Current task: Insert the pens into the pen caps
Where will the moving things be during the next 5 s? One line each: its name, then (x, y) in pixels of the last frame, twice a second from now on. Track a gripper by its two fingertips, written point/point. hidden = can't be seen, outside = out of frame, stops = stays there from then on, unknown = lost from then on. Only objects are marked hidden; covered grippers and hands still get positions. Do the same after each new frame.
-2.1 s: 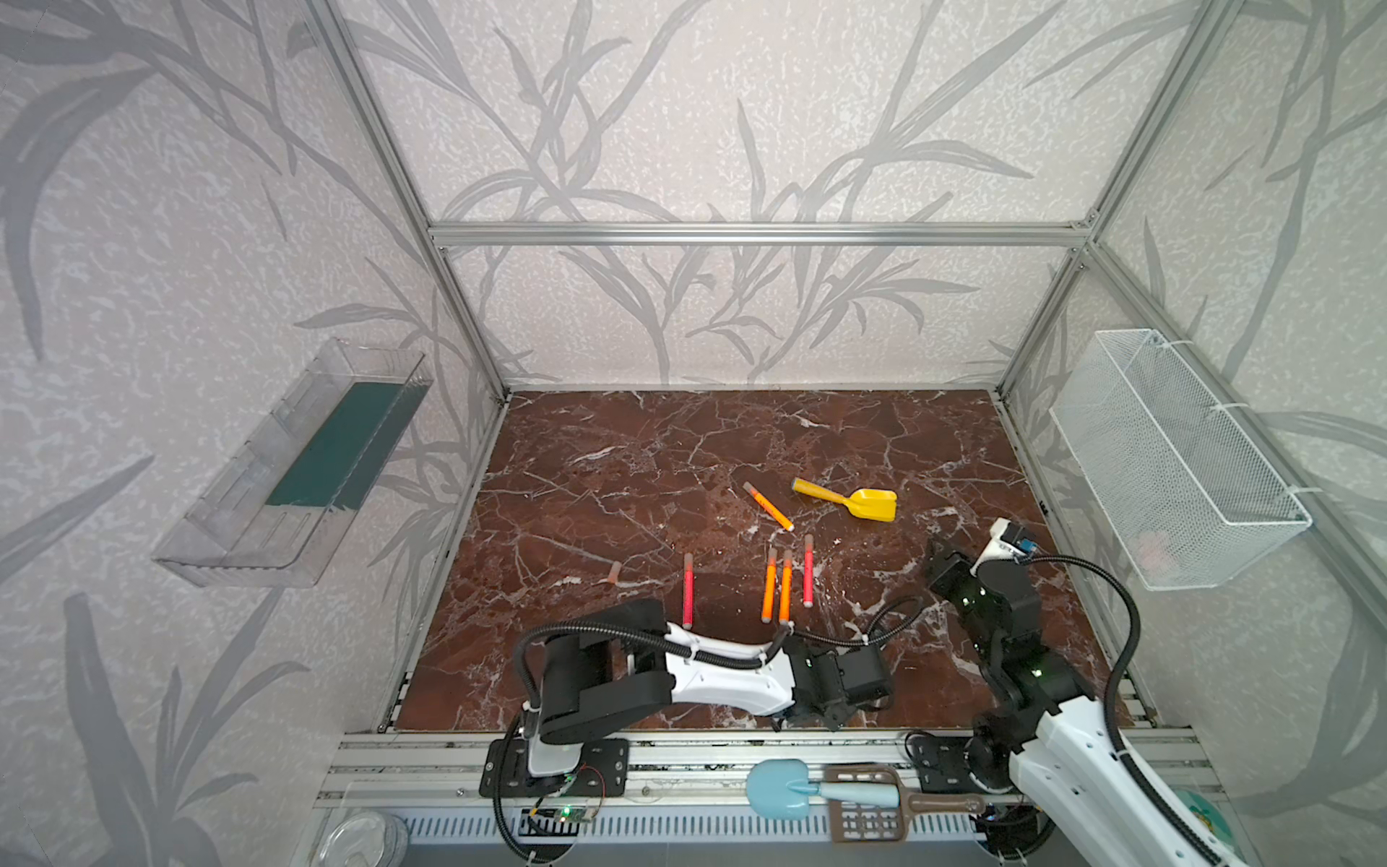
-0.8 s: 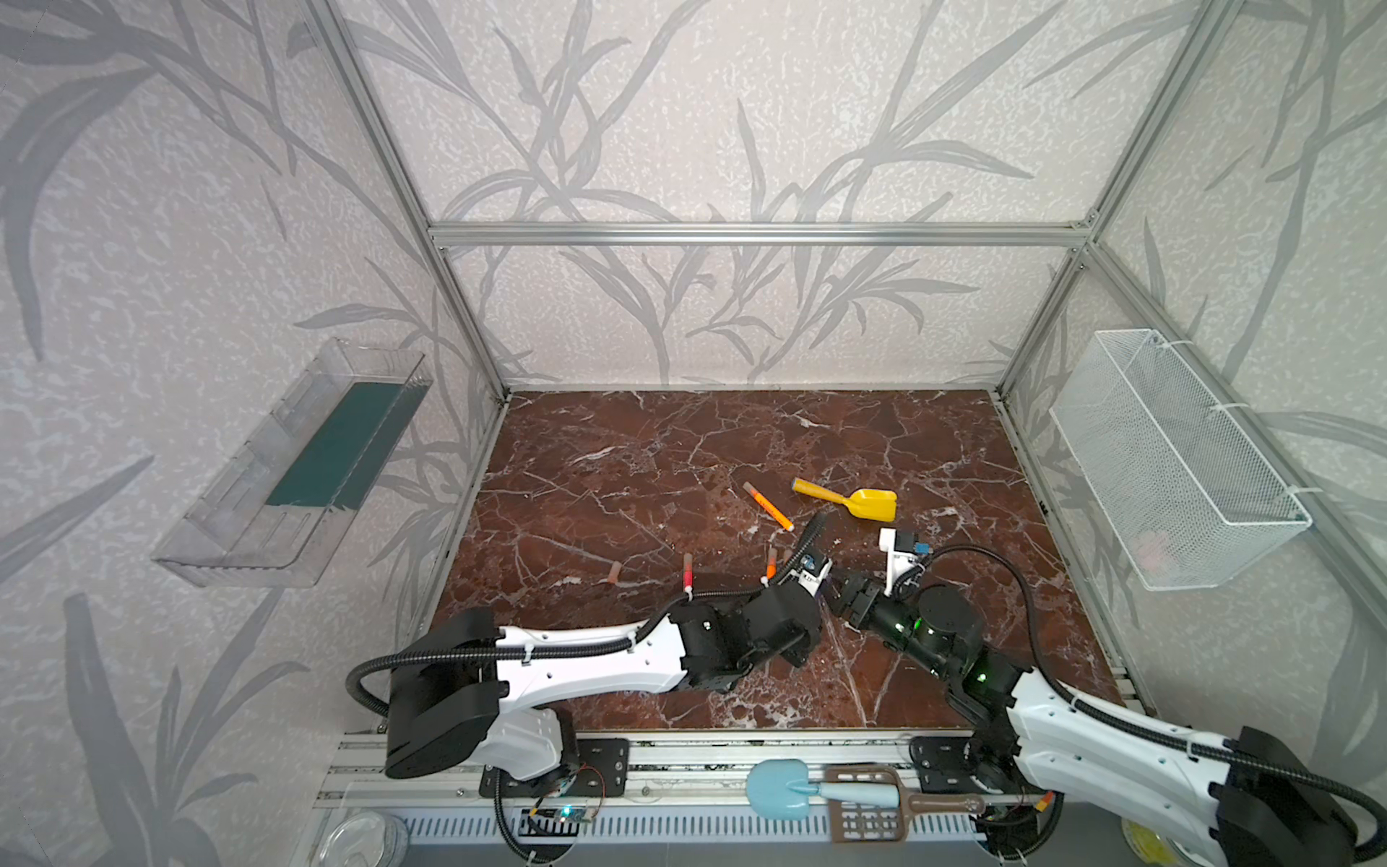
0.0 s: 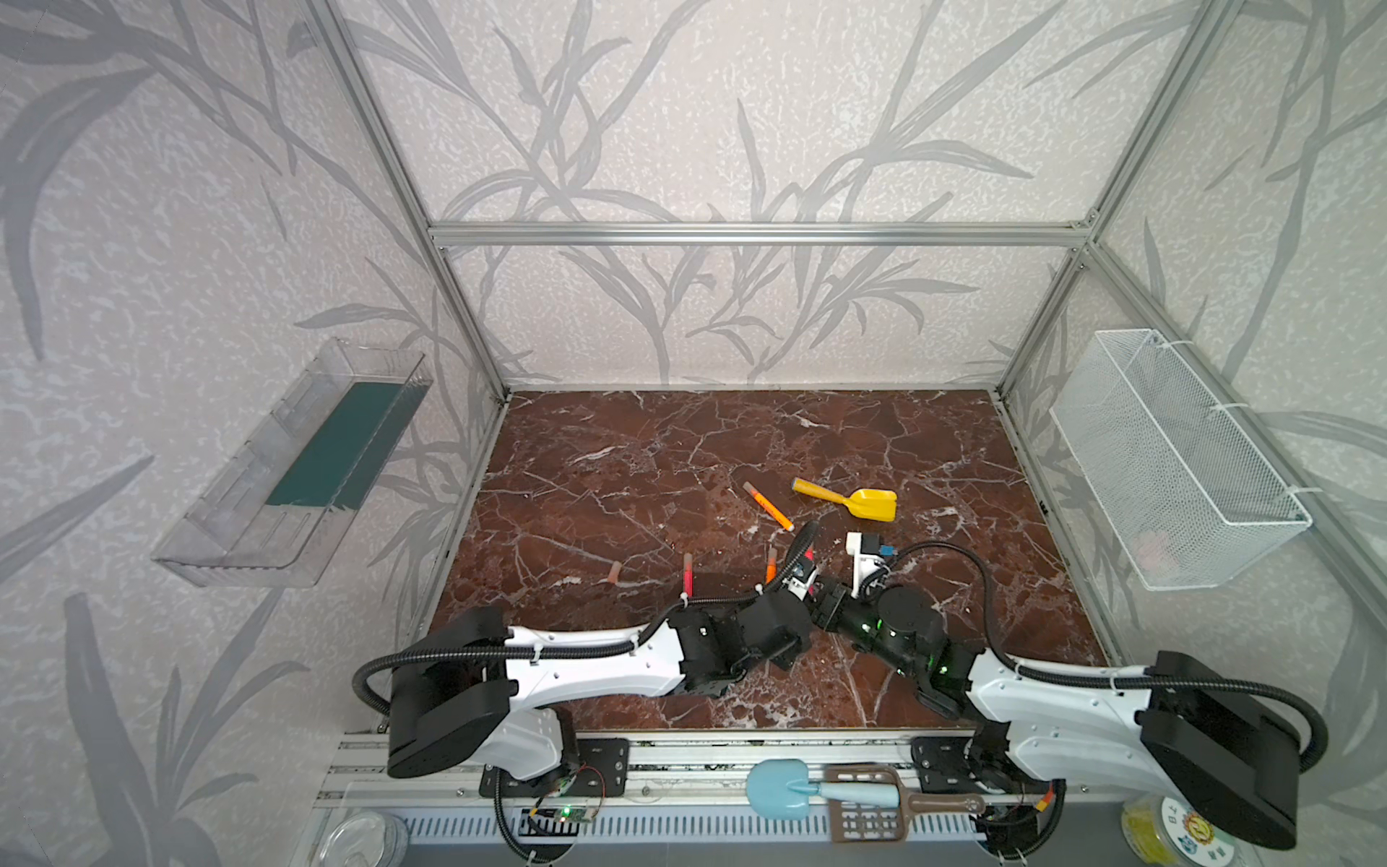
purple pen: hidden hidden (563, 548) hidden (553, 561) (555, 564) (608, 572) (662, 581) (715, 590) (724, 586) (727, 582)
translucent pen cap: (613, 572) (613, 572) (613, 572) hidden hidden hidden hidden hidden hidden (741, 531) (735, 534)
left gripper: (806, 600)/(815, 609) (752, 592)/(761, 600) (563, 566)/(576, 561) (557, 574)/(570, 570) (555, 574)/(568, 570) (555, 577)/(568, 572) (606, 587)/(619, 585) (657, 597)/(670, 597) (709, 607)/(722, 609) (718, 602)/(731, 604) (720, 597)/(733, 599)
right gripper: (811, 603)/(819, 583) (780, 594)/(789, 574) (652, 581)/(655, 564) (605, 581)/(609, 561) (585, 564)/(589, 553) (585, 564)/(589, 553) (637, 555)/(642, 544) (689, 546)/(695, 535) (741, 538)/(748, 527) (738, 533)/(746, 524) (730, 533)/(739, 524)

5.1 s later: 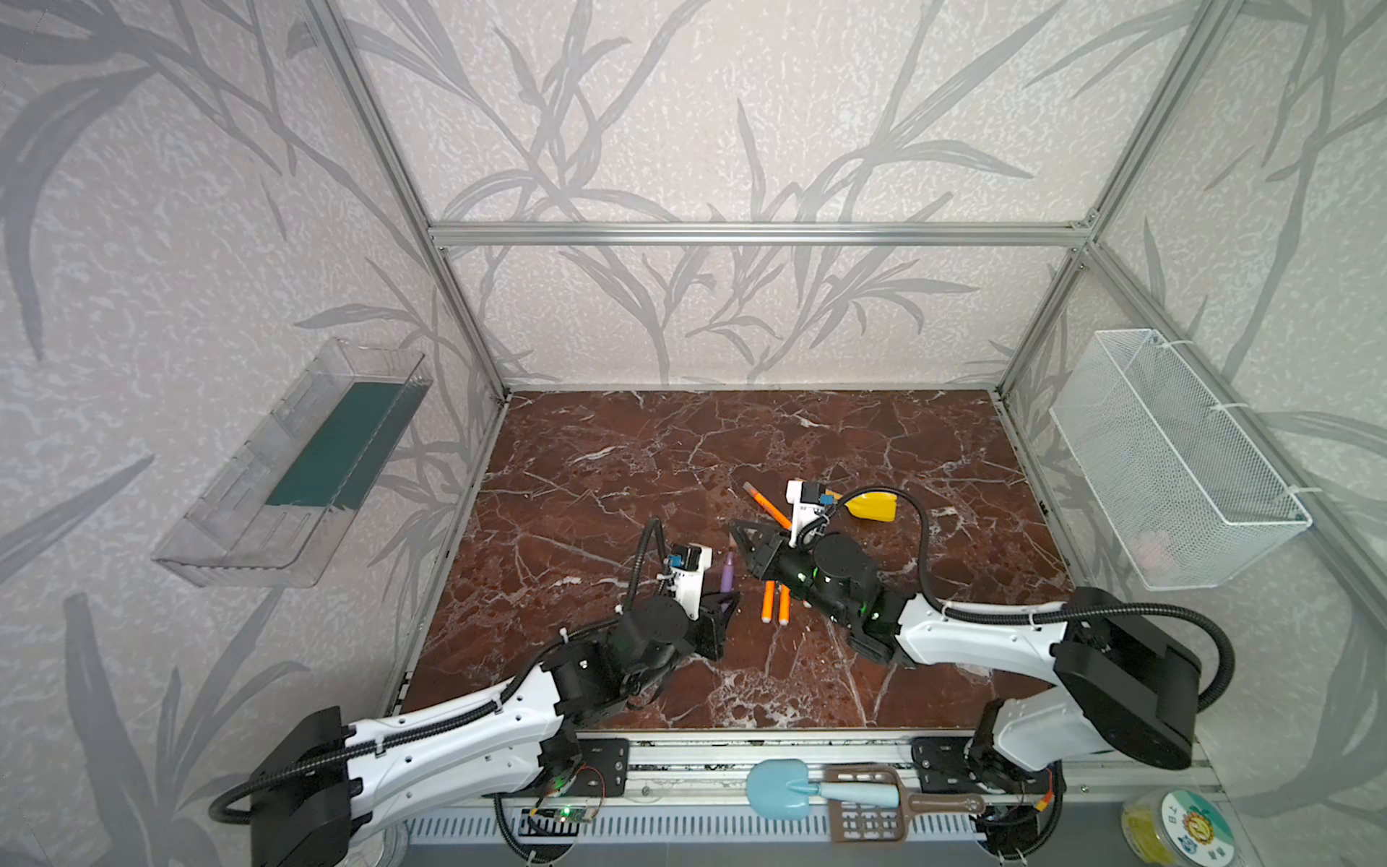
purple pen: (726, 581) (726, 581) (726, 580) (726, 579) (728, 579) (721, 570) (727, 570) (744, 578) stops
translucent pen cap: (732, 535) (732, 538) (732, 539) (731, 541) (730, 545) (723, 538) (731, 539) (751, 547) (762, 553) (761, 553) hidden
right gripper: (728, 533)/(737, 525) (728, 533)/(737, 525) (727, 535)/(736, 526) (726, 537)/(735, 528) (729, 542)/(738, 534) (725, 564)/(730, 554) (729, 566)/(735, 555) (741, 551)/(750, 541) stops

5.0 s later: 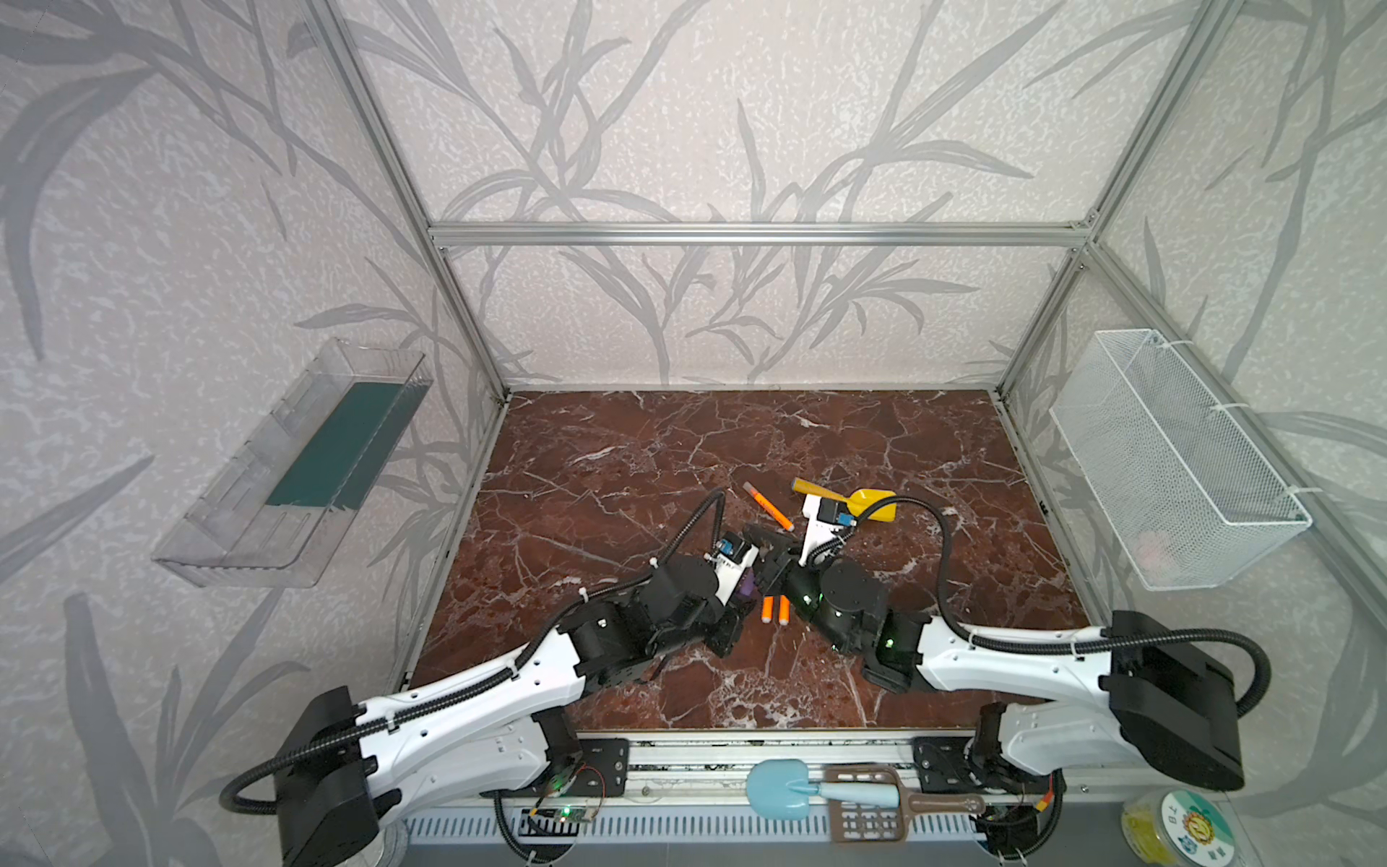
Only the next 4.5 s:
purple pen: (746, 587) (750, 595) hidden hidden hidden (838, 612) (845, 629) stops
left gripper: (739, 596)/(752, 605) (744, 596)/(755, 608) (750, 591)/(760, 604) (759, 583)/(767, 596) (755, 578)/(767, 587) (719, 562)/(741, 557) (641, 544)/(663, 533) (522, 535)/(551, 531) (527, 531)/(553, 527) (520, 527)/(598, 505)
right gripper: (748, 546)/(759, 538) (755, 560)/(765, 550) (761, 571)/(770, 561) (765, 581)/(774, 570) (778, 588)/(788, 579) (833, 601)/(846, 599) (834, 605)/(850, 603) (889, 551)/(902, 529) (910, 564)/(923, 544) (893, 522)/(921, 514)

